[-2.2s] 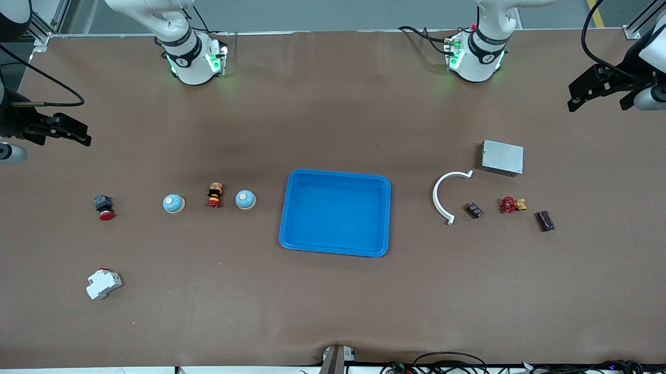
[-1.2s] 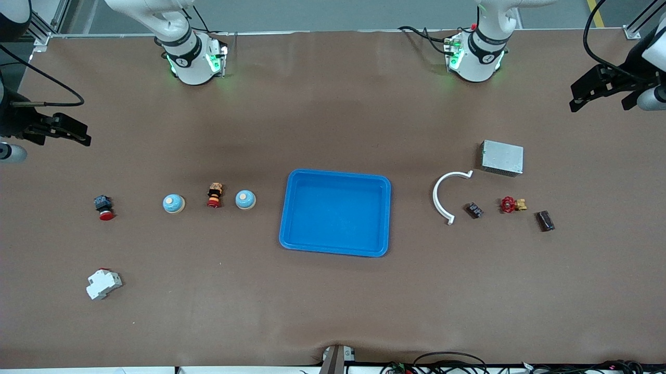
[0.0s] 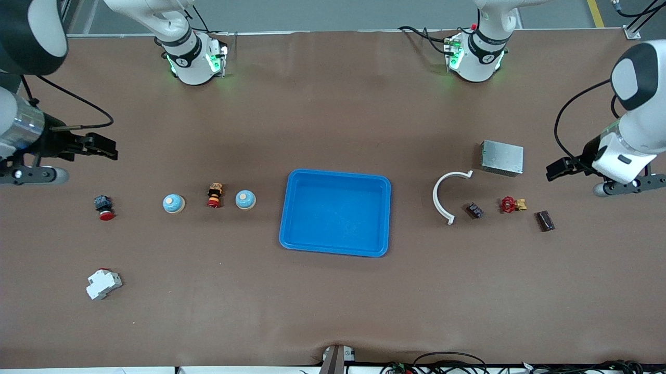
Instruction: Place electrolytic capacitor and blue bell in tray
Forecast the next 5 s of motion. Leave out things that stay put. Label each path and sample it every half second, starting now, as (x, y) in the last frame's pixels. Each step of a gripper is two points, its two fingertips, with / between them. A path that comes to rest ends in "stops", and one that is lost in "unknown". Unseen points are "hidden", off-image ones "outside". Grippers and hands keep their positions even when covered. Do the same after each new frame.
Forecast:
dark brown electrolytic capacitor: (544, 220) (544, 220) (544, 220) (544, 220) (544, 220) (544, 219) (540, 216) (491, 217) (423, 213) (383, 206) hidden
robot's left gripper: (550, 179)/(584, 173) (548, 202)/(577, 195) (543, 218)/(572, 212) (537, 224)/(562, 218) (534, 224)/(552, 220) (540, 224)/(549, 222) (533, 217)/(544, 216) (490, 219)/(500, 217) (421, 216)/(430, 211) (379, 206)/(387, 200) (368, 201)/(375, 194)
robot's right gripper: (76, 158)/(116, 156) (124, 176)/(162, 171) (158, 185)/(193, 186) (187, 189)/(218, 190) (222, 186)/(251, 188) (223, 189)/(252, 190) (226, 191)/(253, 193) (230, 199)/(256, 200) stops

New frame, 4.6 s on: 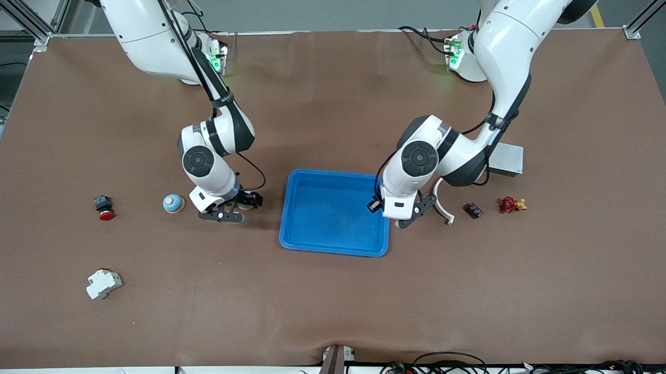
light blue bell: (246, 199) (246, 199) (246, 199) (246, 199) (246, 199) (247, 197) (261, 194) (285, 191) (302, 192) (309, 195) (310, 196)
robot's left gripper: (377, 206)/(384, 199) (367, 200)/(374, 193) (365, 198)/(372, 191) (363, 210)/(382, 191) (401, 231)/(419, 208) (453, 236)/(471, 213) (480, 230)/(498, 210) (478, 229)/(494, 211) (469, 221)/(482, 206) (469, 215)/(479, 205) (476, 218)/(483, 211)
robot's right gripper: (229, 204)/(255, 206) (231, 200)/(257, 202) (231, 200)/(257, 202) (231, 200)/(257, 202) (236, 201)/(254, 202) (237, 199)/(255, 200) (248, 193)/(267, 196) (278, 186)/(297, 190) (295, 189)/(314, 193) (299, 191)/(317, 196) (299, 195)/(317, 199)

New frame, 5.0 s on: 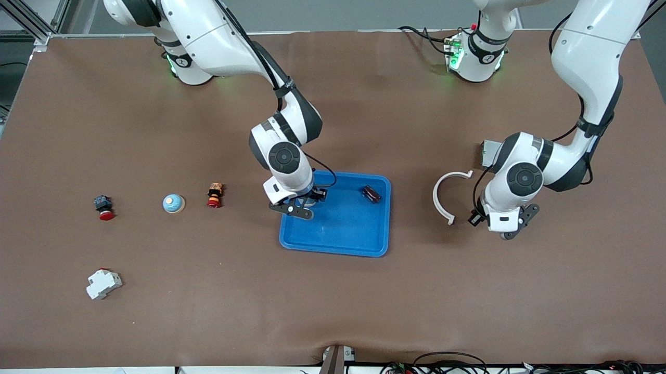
black electrolytic capacitor: (478, 215) (461, 215) (433, 217) (394, 223) (372, 229) (367, 232) stops
robot's left gripper: (476, 217)/(482, 210) (466, 217)/(473, 210) (431, 219)/(437, 211) (391, 224)/(396, 215) (366, 231)/(370, 223) (365, 235)/(370, 227) (362, 244)/(373, 222) (380, 249)/(397, 226) (408, 240)/(432, 218) (451, 230)/(479, 209) (503, 213)/(539, 197)
robot's right gripper: (299, 195)/(317, 199) (300, 194)/(318, 199) (304, 192)/(321, 196) (300, 190)/(326, 196) (301, 186)/(328, 192) (269, 174)/(300, 176) (200, 175)/(233, 169) (167, 184)/(197, 173) (151, 194)/(179, 181) (155, 202)/(181, 189) (157, 203)/(183, 191)

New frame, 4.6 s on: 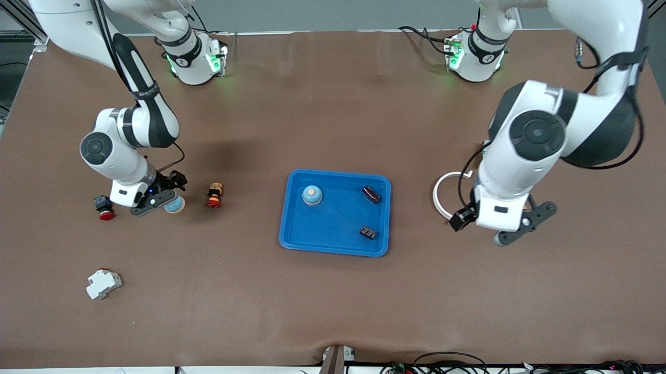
light blue bell: (174, 204) (174, 204) (174, 204) (174, 204) (175, 204) (178, 199) (205, 194) (247, 194) (283, 201) (291, 212) (298, 216)
robot's left gripper: (460, 226)/(490, 206) (512, 209)/(550, 194) (545, 187)/(588, 176) (560, 152)/(607, 143) (594, 135)/(643, 129) (606, 129)/(654, 123) (604, 127)/(652, 121) (602, 124)/(650, 119) (597, 124)/(645, 119) stops
robot's right gripper: (156, 202)/(182, 190) (157, 204)/(182, 192) (157, 209)/(182, 197) (159, 209)/(184, 197) (164, 208)/(182, 200) (166, 202)/(184, 194) (190, 193)/(210, 187) (241, 188)/(262, 186) (271, 197)/(292, 198) (281, 208)/(301, 210) (293, 216)/(313, 218)

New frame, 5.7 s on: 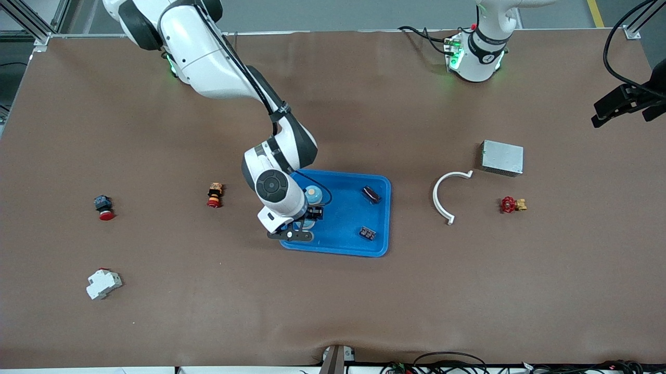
robot's left gripper: (595, 124)/(642, 118) (587, 123)/(634, 119) (585, 123)/(633, 119) (586, 123)/(633, 118) (586, 123)/(633, 118) (585, 123)/(633, 119) (587, 123)/(634, 119) (586, 123)/(634, 119) (584, 123)/(631, 119) (575, 122)/(623, 119) (563, 121)/(611, 119)
robot's right gripper: (296, 217)/(316, 218) (298, 217)/(317, 218) (294, 216)/(321, 217) (268, 178)/(300, 178) (224, 147)/(260, 150) (191, 120)/(230, 122) (149, 108)/(190, 107) (112, 106)/(153, 103) (87, 114)/(127, 110) (70, 122)/(110, 118) (53, 130)/(92, 129)

